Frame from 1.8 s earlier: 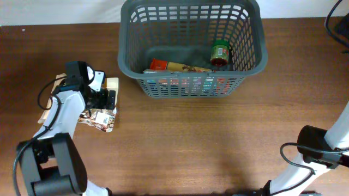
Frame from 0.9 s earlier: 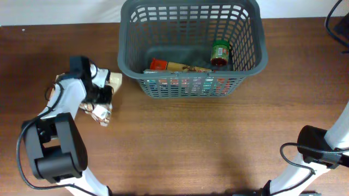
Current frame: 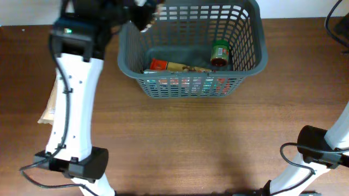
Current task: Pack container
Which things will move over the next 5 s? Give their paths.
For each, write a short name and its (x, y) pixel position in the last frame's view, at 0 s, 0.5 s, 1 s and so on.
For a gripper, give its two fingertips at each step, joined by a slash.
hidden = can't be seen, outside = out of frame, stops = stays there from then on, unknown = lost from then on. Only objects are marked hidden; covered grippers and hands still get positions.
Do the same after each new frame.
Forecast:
brown and cream snack pouch: (151, 8) (201, 28) (202, 53) (198, 53) stops
beige crumpled bag: (60, 100) (60, 100) (60, 100) (60, 100) (60, 100) (60, 100) (60, 100) (60, 100) (61, 98) (67, 90) (77, 72)
robot's left gripper: outside (202, 25)/(203, 26) (195, 32)/(206, 49) (170, 7)/(191, 26) (38, 50)/(76, 44) (41, 90)/(72, 82) (50, 112)/(78, 108) (50, 98)/(76, 97) (65, 107)/(72, 107) (56, 76)/(56, 76) outside

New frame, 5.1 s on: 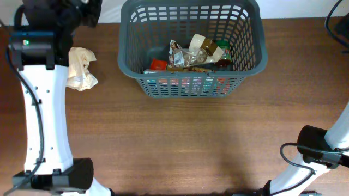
beige crumpled bag: (80, 69) (80, 69) (80, 69) (80, 69) (80, 69) (80, 69) (76, 56) (79, 12) (175, 19) (194, 44) (196, 57)
robot's left gripper: outside (40, 37)/(73, 32) (62, 71)/(87, 63) (69, 63)/(92, 56) (73, 69)/(95, 62) (82, 67)/(82, 67) (84, 63)/(84, 63) outside outside (196, 40)/(196, 40) (171, 15)/(193, 34)

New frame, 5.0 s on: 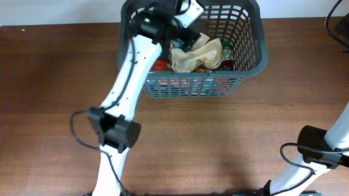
robot's left gripper: (171, 15)/(193, 34) (36, 28)/(83, 30) (35, 43)/(82, 45) (23, 26)/(76, 27) (12, 81)/(66, 76) (54, 102)/(94, 98) (75, 111)/(109, 109) (87, 122)/(117, 120) (93, 126)/(122, 125) (96, 129)/(123, 127) (92, 128)/(122, 128)

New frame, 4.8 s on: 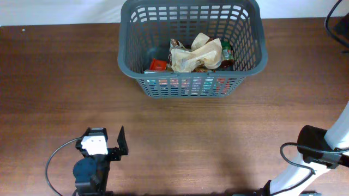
robot's right gripper: (348, 28)/outside (348, 28)/outside (348, 28)/outside outside (333, 69)/outside (325, 114)/outside (294, 104)/(325, 120) (273, 114)/(305, 121) (262, 118)/(291, 123) (255, 119)/(284, 121) (252, 119)/(280, 120)

